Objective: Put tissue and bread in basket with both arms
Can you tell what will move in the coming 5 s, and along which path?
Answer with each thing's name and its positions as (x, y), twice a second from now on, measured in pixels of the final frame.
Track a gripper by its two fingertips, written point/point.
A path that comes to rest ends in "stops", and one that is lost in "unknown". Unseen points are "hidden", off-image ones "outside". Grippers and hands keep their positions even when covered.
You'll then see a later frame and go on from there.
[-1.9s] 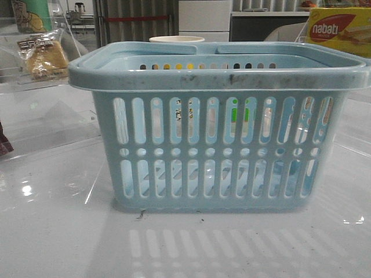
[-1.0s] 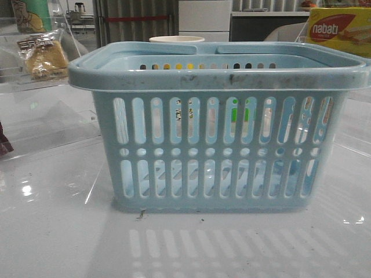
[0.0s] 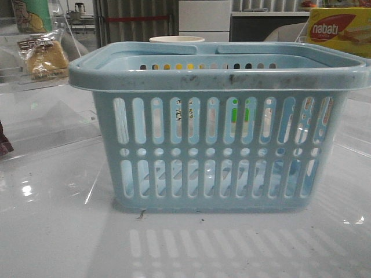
black tissue pack: hidden hidden hidden hidden hidden hidden hidden hidden hidden (246, 137) (265, 173)

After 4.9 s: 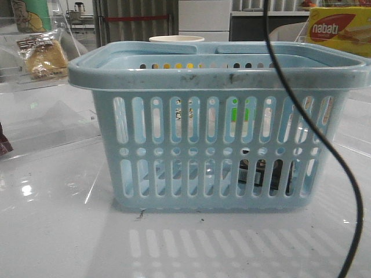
bread in clear wrapper: (45, 57) (45, 57) (45, 57) (45, 57) (41, 49) (36, 37) (32, 28) hidden (176, 41) (173, 80) (171, 118)
left gripper: outside outside outside (38, 62)/(31, 53) (34, 53)/(29, 46) (24, 38)/(19, 32) (16, 26)/(12, 21) outside (157, 11)/(161, 5) outside outside

